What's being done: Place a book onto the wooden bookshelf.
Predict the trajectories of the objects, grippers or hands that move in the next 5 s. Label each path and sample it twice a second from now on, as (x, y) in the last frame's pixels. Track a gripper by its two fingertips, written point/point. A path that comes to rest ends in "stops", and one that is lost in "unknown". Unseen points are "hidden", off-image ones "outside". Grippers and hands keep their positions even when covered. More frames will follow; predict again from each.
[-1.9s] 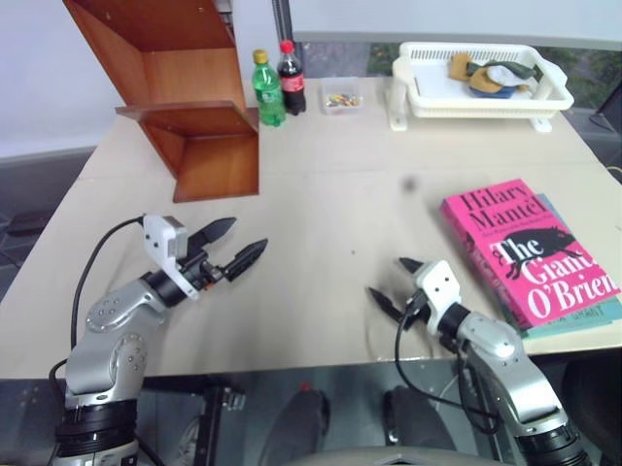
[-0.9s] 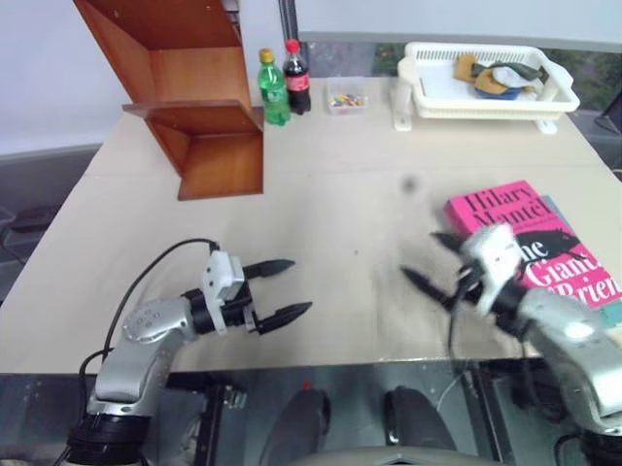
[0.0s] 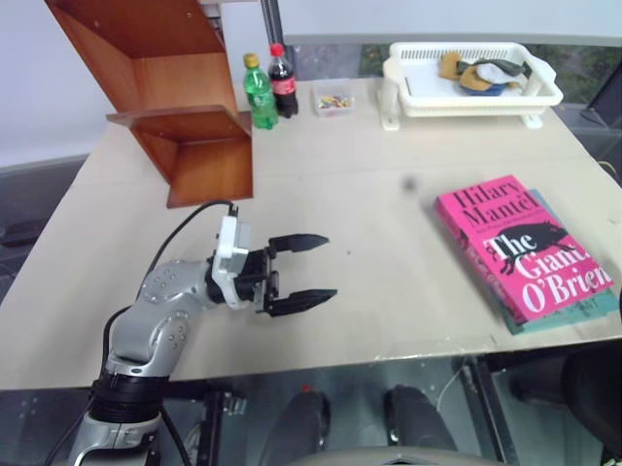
pink paperback book: (520, 245) (513, 241) (489, 235) (443, 234) (420, 231) (407, 233) (409, 234) (413, 235) stops
teal hardcover book: (530, 256) (530, 256) (506, 253) (462, 249) (438, 248) (426, 252) (428, 254) (433, 255) stops
left gripper: (329, 240)/(337, 291) (329, 250)/(333, 304) (330, 251)/(333, 307) (321, 250)/(329, 301) (313, 243)/(326, 289) (309, 234)/(329, 267) (321, 241)/(336, 261) (343, 245)/(346, 257) (364, 249)/(356, 252) (390, 249)/(378, 254) (396, 245)/(384, 252)
right gripper: outside (582, 249)/(575, 270) (558, 245)/(550, 264) (507, 231)/(499, 253) (484, 230)/(476, 249) (490, 232)/(474, 250) (506, 244)/(478, 270) (512, 257)/(476, 294) (519, 269)/(473, 318) (516, 271)/(467, 322) (503, 258)/(454, 313)

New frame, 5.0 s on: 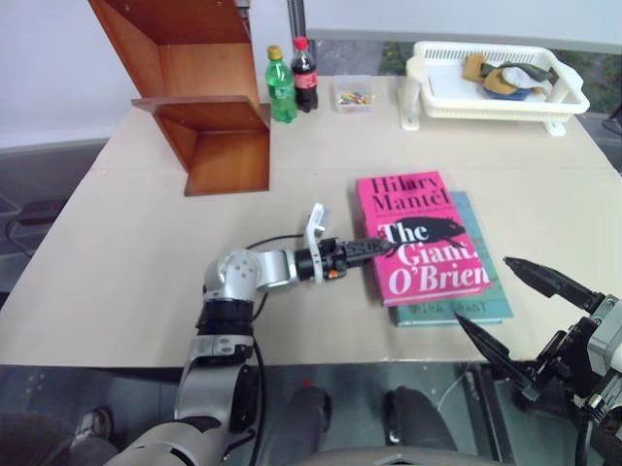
pink paperback book: (418, 235) (418, 235) (410, 221) (391, 204) (353, 173) (312, 126) (271, 79) (220, 69) (199, 77) (180, 83) (173, 88)
teal hardcover book: (437, 255) (437, 255) (437, 255) (437, 255) (437, 255) (435, 255) (432, 254) (431, 253) (431, 251) (430, 249) (421, 248)
left gripper: (396, 245)/(384, 252) (391, 242)/(386, 249) (378, 237)/(375, 245) (358, 229)/(356, 236) (323, 201)/(322, 210) (275, 136)/(274, 150) (227, 70)/(225, 89) (188, 54)/(186, 77) (186, 62)/(185, 88) (183, 68)/(183, 96) (164, 58)/(181, 115)
right gripper: (503, 258)/(454, 313) (499, 270)/(453, 317) (494, 266)/(450, 313) (485, 259)/(443, 306) (462, 246)/(427, 295) (442, 239)/(412, 288) (422, 231)/(398, 280) (415, 206)/(390, 257) (423, 158)/(389, 211) (431, 119)/(390, 174) (431, 125)/(390, 176)

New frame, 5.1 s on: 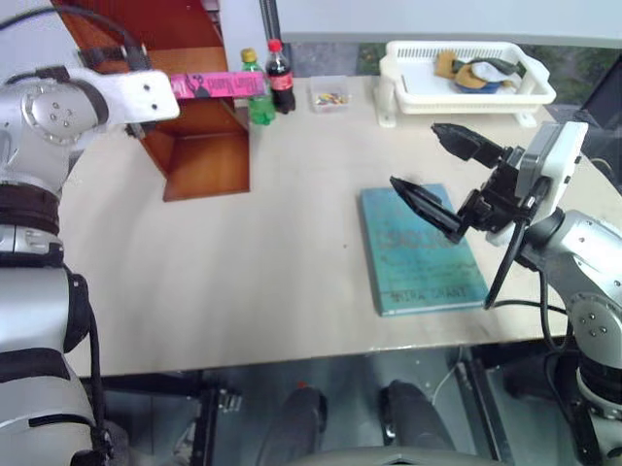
pink paperback book: (172, 89) (189, 65) (186, 84) (199, 83) (205, 83) (198, 83) (190, 84) stops
teal hardcover book: (420, 248) (427, 249) (427, 249) (433, 251) (438, 252) (436, 252) stops
left gripper: (160, 56)/(181, 118) (191, 85)/(219, 146) (165, 70)/(197, 93) (244, 120)/(270, 127) (295, 127)/(320, 122) (287, 106)/(311, 102) (279, 85)/(303, 83) (254, 140)/(283, 146) (212, 206)/(247, 225) (182, 243)/(215, 266) (182, 251)/(213, 276)
right gripper: (431, 126)/(390, 177) (427, 128)/(388, 181) (428, 127)/(388, 179) (443, 133)/(401, 182) (456, 137)/(413, 186) (459, 139)/(415, 188) (461, 140)/(418, 190) (474, 168)/(434, 213) (496, 213)/(460, 250) (554, 247)/(518, 283) (586, 266)/(551, 298)

